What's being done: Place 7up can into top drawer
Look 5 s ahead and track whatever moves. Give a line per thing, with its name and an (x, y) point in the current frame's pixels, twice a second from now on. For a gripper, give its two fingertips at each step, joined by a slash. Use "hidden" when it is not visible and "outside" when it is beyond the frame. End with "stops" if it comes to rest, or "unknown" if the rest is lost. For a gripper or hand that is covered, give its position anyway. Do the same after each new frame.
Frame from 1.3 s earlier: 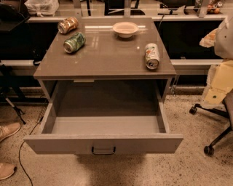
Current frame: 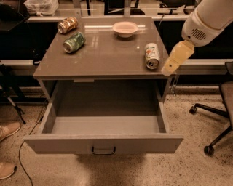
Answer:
white 7up can: (152, 56) (152, 56) (152, 56) (152, 56) (152, 56) (151, 57) (147, 58) (146, 59) (150, 64) (157, 70) (162, 85)
robot gripper: (165, 74)/(189, 34) (147, 61)/(175, 36) (137, 55)/(170, 40) (132, 53)/(169, 45) (135, 57)/(165, 51) (139, 59)/(158, 52) (138, 61)/(151, 54) (138, 64)/(150, 55) (143, 69)/(154, 59) (150, 74)/(160, 65) (154, 90)/(164, 79)

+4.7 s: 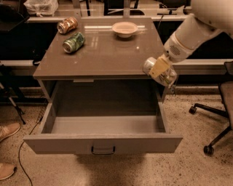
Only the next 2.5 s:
white 7up can: (160, 72) (157, 90) (142, 108) (127, 110) (116, 113) (110, 115)
robot gripper: (152, 76)/(162, 66) (149, 95)/(159, 85) (135, 113)/(144, 103) (120, 114)/(129, 105) (110, 116)/(118, 108) (104, 117)/(112, 109)

